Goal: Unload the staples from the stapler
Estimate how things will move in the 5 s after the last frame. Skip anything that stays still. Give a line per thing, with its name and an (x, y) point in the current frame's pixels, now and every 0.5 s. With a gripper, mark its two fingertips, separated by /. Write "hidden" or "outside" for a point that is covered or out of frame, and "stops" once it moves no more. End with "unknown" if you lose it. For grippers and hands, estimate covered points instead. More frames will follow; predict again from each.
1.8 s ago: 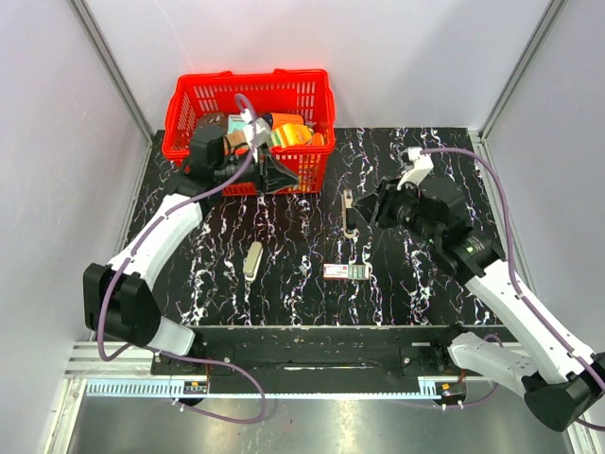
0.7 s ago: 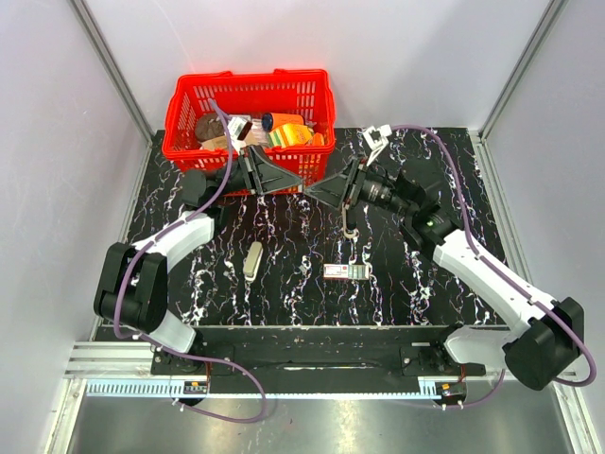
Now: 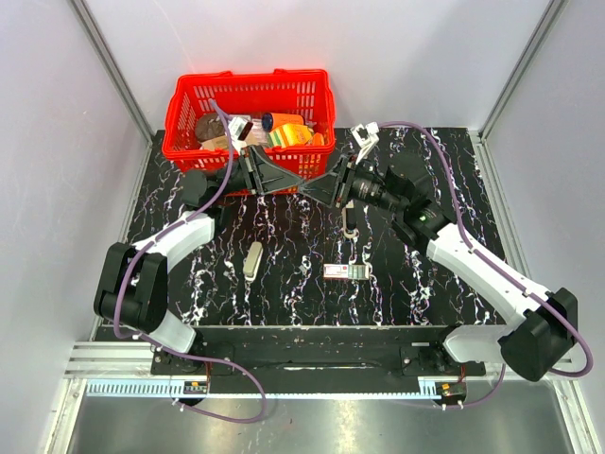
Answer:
small silver staple strip: (301, 187) (309, 191) (330, 217) (350, 254) (357, 269) stops
left gripper: (302, 183)/(302, 180) (300, 181)/(302, 174) (311, 208)/(316, 201) (319, 241)/(327, 237) (323, 254)/(329, 248) (331, 266)/(335, 257) (331, 271)/(334, 262) (311, 245)/(319, 236) (297, 231)/(308, 223) stops
right gripper: (300, 190)/(300, 187) (309, 195)/(309, 192) (331, 219)/(330, 216) (351, 254)/(350, 251) (358, 270)/(357, 267) (361, 271)/(360, 269) (362, 272)/(361, 269) (360, 273)/(359, 270) stops

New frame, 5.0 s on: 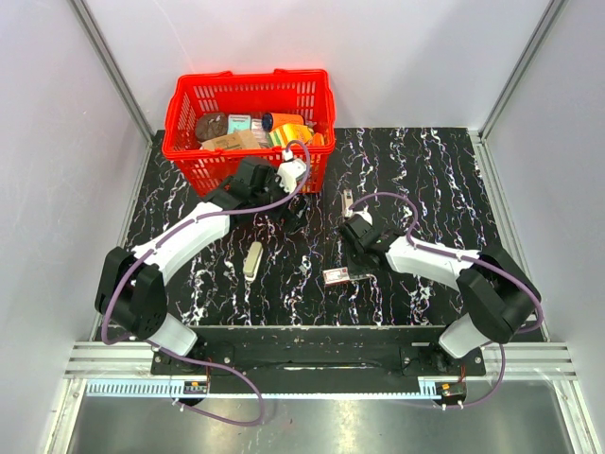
left gripper: (293, 233)/(305, 224) (293, 233)/(305, 224) (293, 233)/(305, 224) (293, 235)/(305, 227) (296, 247)/(305, 240) (292, 252)/(301, 247) (296, 261)/(304, 256) (299, 270)/(308, 266) stops
right gripper: (356, 274)/(355, 271) (356, 274)/(355, 271) (356, 274)/(355, 271) (357, 272)/(356, 268) (367, 257)/(365, 253) (375, 248)/(372, 243) (377, 246)/(374, 241) stops

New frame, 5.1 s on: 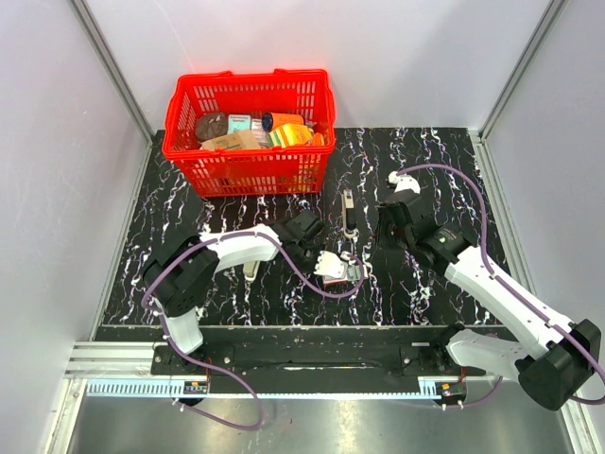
small silver staple strip: hidden hidden hidden (320, 193) (323, 183) (322, 185) (324, 186) (329, 192) (343, 228) (362, 259) (359, 267)
left gripper: (302, 270)/(305, 268) (302, 270)/(305, 268) (309, 215)/(312, 212) (324, 189)/(325, 186) (326, 178)/(327, 175) (326, 179)/(327, 176) (328, 181)/(329, 177) (325, 182)/(326, 175) (308, 187)/(309, 181) (298, 218)/(306, 211) (294, 244)/(308, 233)
right gripper: (380, 246)/(377, 241) (381, 246)/(378, 241) (381, 229)/(378, 221) (354, 207)/(352, 201) (331, 196)/(330, 190) (324, 192)/(323, 187) (322, 190)/(322, 187) (328, 196)/(328, 193) (344, 228)/(343, 226) (363, 258)/(361, 256) (360, 267)/(358, 265)

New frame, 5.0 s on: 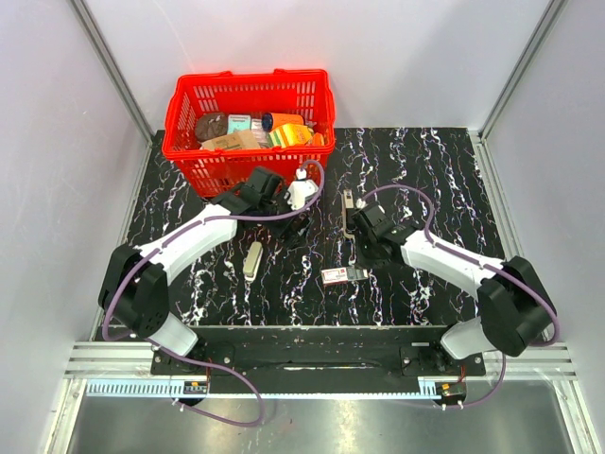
left gripper: (294, 246)/(308, 235) (294, 247)/(309, 235) (296, 248)/(310, 237) (296, 249)/(310, 238) (296, 250)/(311, 239) (297, 251)/(312, 240) (297, 252)/(312, 241) (303, 260)/(315, 249) (311, 269)/(319, 259) (320, 279)/(323, 268) (321, 279)/(323, 269)

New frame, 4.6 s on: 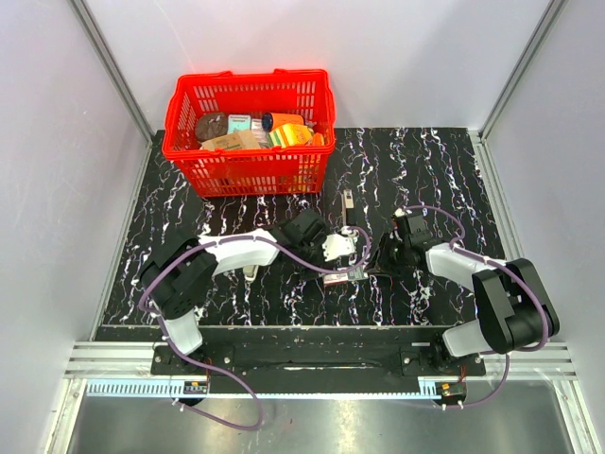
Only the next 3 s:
left gripper: (320, 279)/(323, 269) (321, 279)/(323, 269) (321, 278)/(323, 269) (321, 278)/(323, 270) (318, 275)/(321, 266) (307, 262)/(313, 254) (282, 223)/(291, 217)
right gripper: (367, 273)/(366, 270) (362, 275)/(361, 271) (358, 276)/(357, 273) (354, 277)/(353, 273) (357, 276)/(353, 270) (372, 269)/(360, 258) (372, 232)/(360, 224)

